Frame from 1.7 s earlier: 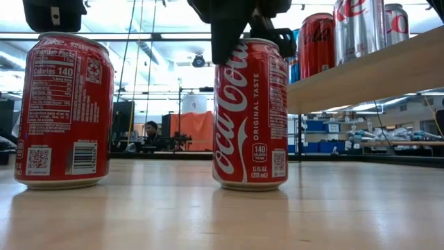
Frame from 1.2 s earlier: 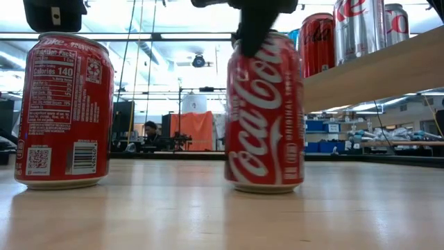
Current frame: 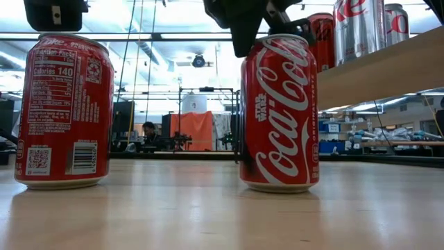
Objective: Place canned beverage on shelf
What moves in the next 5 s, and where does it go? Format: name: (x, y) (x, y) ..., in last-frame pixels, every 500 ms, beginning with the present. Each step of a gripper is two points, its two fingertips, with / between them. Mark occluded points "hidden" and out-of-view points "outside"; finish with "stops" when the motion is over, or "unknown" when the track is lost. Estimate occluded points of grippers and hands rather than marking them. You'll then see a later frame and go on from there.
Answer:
red Coca-Cola can: (280, 114) (284, 114) (289, 114) (310, 72) (324, 41) (337, 12) (375, 0) (406, 0) (419, 0) (428, 0) (436, 0)
robot's right gripper: (240, 52)/(274, 86) (247, 63)/(287, 94) (261, 61)/(284, 89) (291, 25)/(294, 62) outside/(296, 7) outside outside outside outside outside/(438, 1) outside/(440, 4)

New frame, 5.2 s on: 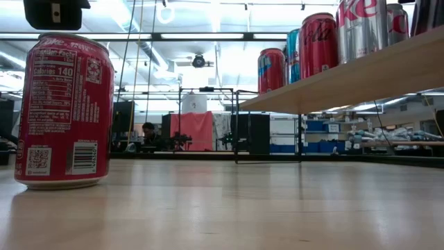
robot's left gripper: (86, 5)/outside (86, 5)/outside (86, 5)/outside (85, 5)/outside (85, 5)/outside (85, 5)/outside (85, 5)/outside outside outside outside outside
robot's right gripper: outside/(435, 6) outside outside outside/(438, 23) outside/(440, 23) outside/(434, 18) outside/(412, 8) outside outside outside outside

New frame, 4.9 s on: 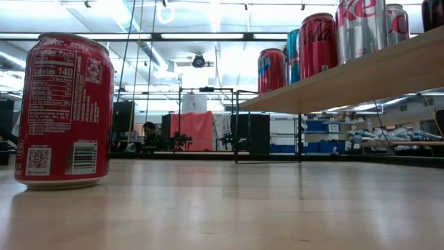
red Coca-Cola can: (66, 112) (66, 112) (66, 112) (78, 110) (92, 108) (105, 108) (115, 111) (120, 111) (121, 111) (130, 110) (136, 109)
robot's left gripper: outside (106, 50)/(13, 5) (112, 76)/(21, 52) (105, 82)/(60, 59) (99, 87)/(119, 63) (104, 87)/(136, 56) (126, 76)/(139, 39) (133, 66)/(111, 23) (111, 65)/(57, 6) (98, 47)/outside (99, 13)/outside

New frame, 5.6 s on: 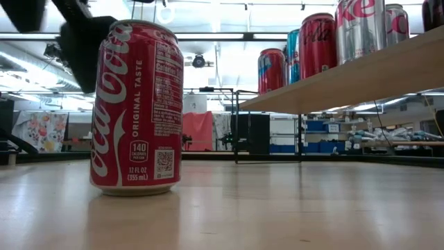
red Coca-Cola can: (138, 109) (139, 109) (140, 110) (151, 114) (168, 119) (184, 118) (200, 117) (213, 115) (221, 113) (227, 112) (227, 112)
robot's left gripper: (89, 91)/(33, 30) (154, 85)/(120, 37) (168, 85)/(140, 40) (168, 91)/(178, 59) (160, 101)/(189, 85) (169, 104)/(203, 84) (181, 97)/(209, 55) (198, 75)/(222, 4) (170, 60)/outside (143, 26)/outside (132, 9)/outside

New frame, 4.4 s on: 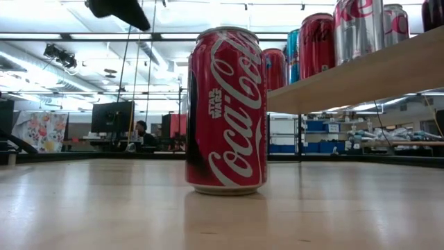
red Coca-Cola can: (227, 112) (227, 112) (227, 112) (226, 110) (224, 98) (222, 87) (228, 64) (273, 7) (348, 0) (372, 0) (396, 0)
robot's left gripper: (150, 30)/outside (134, 12)/outside (130, 3)/outside (130, 6)/outside (130, 7)/outside (129, 8)/outside (128, 9)/outside (127, 10)/outside (126, 11)/outside (126, 11)/outside (129, 14)/outside
robot's right gripper: outside outside outside outside/(206, 44) (227, 54)/(207, 81) (222, 86)/(206, 101) (216, 35)/(201, 63) outside/(249, 4) outside outside outside

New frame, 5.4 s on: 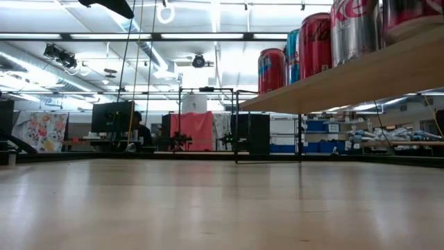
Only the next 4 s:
red Coca-Cola can: (415, 0) (419, 0) (423, 0) stops
robot's left gripper: (133, 17)/outside (133, 17)/outside (132, 17)/outside (132, 17)/outside (132, 17)/outside (146, 6)/outside outside outside (178, 0)/outside
robot's right gripper: outside outside/(390, 13) outside/(391, 13) outside/(411, 14) outside outside outside outside outside

